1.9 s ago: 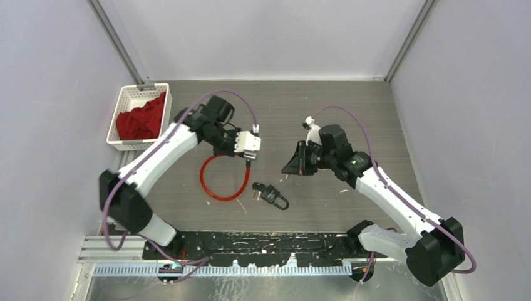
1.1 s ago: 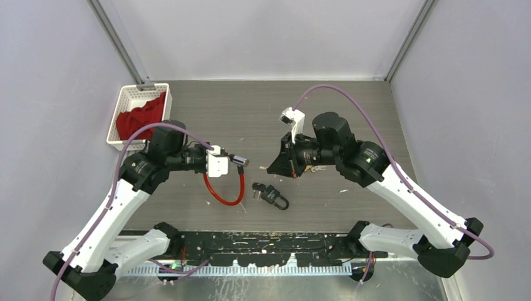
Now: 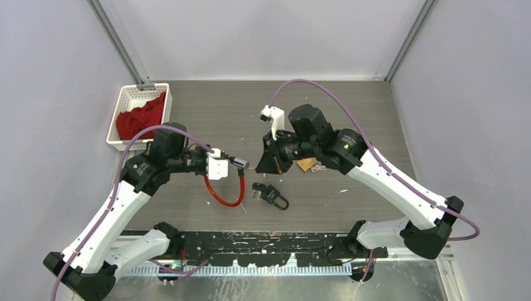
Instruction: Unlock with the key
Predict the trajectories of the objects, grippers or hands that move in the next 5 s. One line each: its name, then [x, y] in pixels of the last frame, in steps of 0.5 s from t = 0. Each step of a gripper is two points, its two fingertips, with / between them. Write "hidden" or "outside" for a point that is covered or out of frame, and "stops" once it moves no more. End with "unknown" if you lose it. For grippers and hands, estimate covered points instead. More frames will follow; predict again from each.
red cable lock: [226, 180] [226, 180] [226, 180] [225, 180] [225, 180] [224, 179] [224, 179] [223, 179] [220, 178] [218, 177] [215, 177]

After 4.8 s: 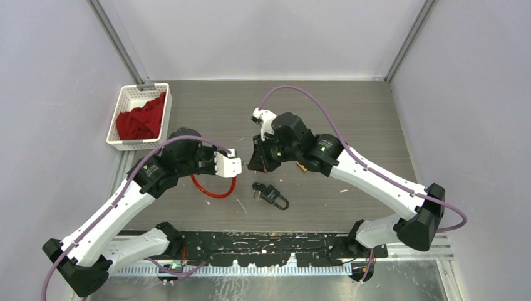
red cable lock: [215, 175] [216, 180] [213, 179] [214, 178] [213, 178] [212, 178] [216, 177] [225, 178] [230, 181] stops
small silver key: [246, 166] [246, 169] [246, 169] [245, 168] [244, 167] [244, 168] [243, 171] [251, 173] stops
robot's left gripper: [222, 154]/[222, 155] [222, 158]/[222, 159] [220, 158]/[220, 159] [219, 155]/[219, 156] [217, 158]/[217, 159] [217, 153]/[217, 154] [222, 159]/[222, 161] [228, 160]/[228, 161] [235, 160]/[235, 161] stops
robot's right gripper: [249, 167]/[250, 167] [249, 169]/[249, 168] [247, 170]/[247, 170] [244, 165]/[244, 165] [241, 169]/[242, 168] [239, 167]/[240, 167] [240, 174]/[241, 174] [233, 172]/[244, 168] [236, 166]/[246, 160] [244, 170]/[252, 163] [246, 172]/[253, 166]

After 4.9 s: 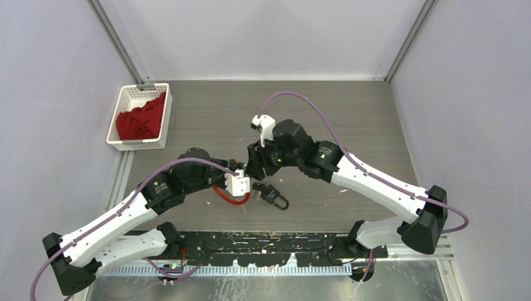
red cable lock: [231, 183] [234, 186] [233, 190] [228, 195] [226, 197] [227, 197] [227, 198] [227, 198] [224, 196] [230, 181] [231, 179]
small silver key: [254, 175] [254, 176] [254, 178] [253, 182] [256, 187] [256, 185] [256, 186] [256, 186] [255, 186] [254, 181] [258, 174]
robot's left gripper: [235, 162]/[235, 163] [238, 158]/[239, 178] [237, 165]/[237, 181] [236, 182]/[236, 184] [233, 183]/[232, 185] [234, 182]/[233, 184] [233, 183]/[233, 185] [233, 183]/[233, 185] [233, 182]/[233, 184] [232, 172]/[232, 174] [236, 167]/[236, 169]
robot's right gripper: [245, 173]/[255, 165] [249, 175]/[253, 170] [249, 178]/[253, 173] [246, 182]/[250, 176] [258, 182]/[264, 170] [256, 185]/[259, 177] [257, 185]/[259, 180] [258, 187]/[259, 183] [253, 187]/[254, 183] [252, 187]/[254, 183] [265, 184]/[268, 174]

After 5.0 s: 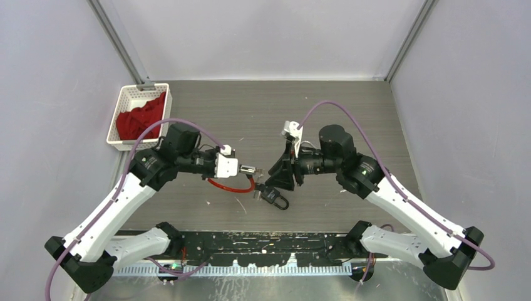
red cable lock: [231, 179] [230, 182] [230, 183] [226, 181] [228, 175] [232, 170] [237, 162] [237, 148] [237, 155] [237, 149] [237, 149]
small silver key: [259, 174] [259, 174] [258, 175] [255, 172] [251, 169] [251, 166] [263, 148] [273, 122] [270, 126] [263, 111] [263, 110]
robot's left gripper: [236, 167]/[236, 169] [236, 171]/[236, 173] [236, 171]/[236, 173] [233, 169]/[233, 171] [227, 163]/[227, 165] [227, 156]/[227, 158] [239, 136]/[239, 138] [251, 115]/[252, 117] [246, 123]/[247, 132] [221, 106]/[235, 124] [186, 153]/[205, 160]
robot's right gripper: [265, 183]/[268, 173] [262, 175]/[264, 168] [262, 174]/[262, 174] [257, 171]/[257, 171] [251, 165]/[251, 165] [250, 168]/[250, 168] [263, 150]/[277, 149] [294, 142]/[317, 143] [303, 141]/[327, 144] [325, 144]/[350, 151] [348, 148]/[371, 159]

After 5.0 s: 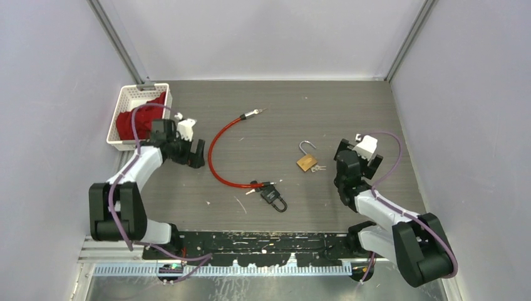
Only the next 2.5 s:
robot's left gripper: [185, 156]/[204, 162] [182, 157]/[204, 163] [183, 149]/[205, 153] [185, 147]/[206, 151] [184, 145]/[205, 149] unknown
robot's right gripper: [349, 149]/[372, 160] [347, 151]/[370, 161] [350, 146]/[373, 156] [340, 146]/[363, 151] [339, 146]/[362, 150] unknown

